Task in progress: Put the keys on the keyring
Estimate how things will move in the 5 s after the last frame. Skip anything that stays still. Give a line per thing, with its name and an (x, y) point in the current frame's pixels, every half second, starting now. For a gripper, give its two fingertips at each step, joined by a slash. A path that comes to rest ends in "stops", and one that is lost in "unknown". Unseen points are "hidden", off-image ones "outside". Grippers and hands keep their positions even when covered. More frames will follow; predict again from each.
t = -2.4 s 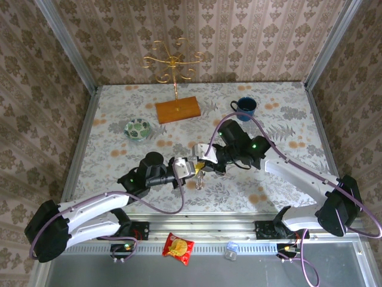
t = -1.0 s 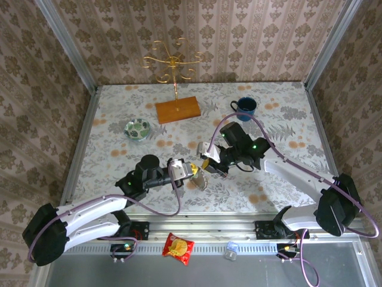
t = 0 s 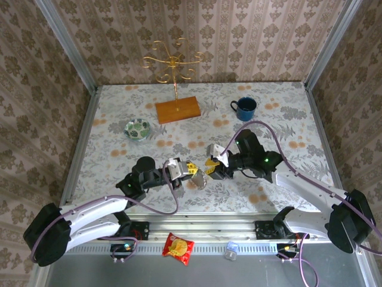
metal keyring plate with small rings: (199, 178) (199, 177) (195, 175) (202, 177) (199, 176) (196, 175) (183, 178) (170, 181) (173, 174) (190, 173) (201, 173)
key with green tag: hidden hidden hidden hidden hidden hidden hidden (165, 177) (180, 169) (199, 170) hidden
robot's left gripper: (197, 168)/(197, 168) (198, 168)/(199, 168) (198, 167)/(198, 167) (198, 166)/(198, 166) (196, 166)/(197, 166) (197, 164)/(198, 166) (186, 155)/(193, 168) (134, 141)/(150, 145) (128, 145)/(145, 147) stops
robot's right gripper: (205, 172)/(206, 165) (202, 173)/(203, 165) (198, 171)/(198, 166) (200, 169)/(200, 168) (203, 166)/(203, 165) (204, 162)/(204, 162) (205, 157)/(205, 156) (178, 166)/(178, 165) (192, 163)/(192, 162) (215, 166)/(215, 165) (232, 171)/(232, 165)

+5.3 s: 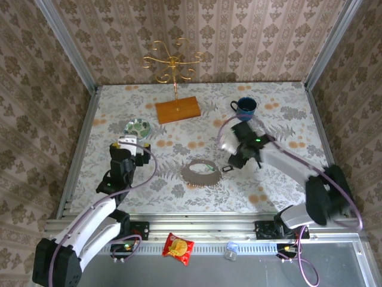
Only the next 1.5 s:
robot's left gripper: (121, 143)/(144, 144) (112, 140)/(133, 138) (114, 139)/(135, 138) (113, 135)/(134, 134)
robot's right gripper: (233, 161)/(239, 147) (251, 145)/(271, 142) (251, 136)/(271, 134) (251, 136)/(271, 134)

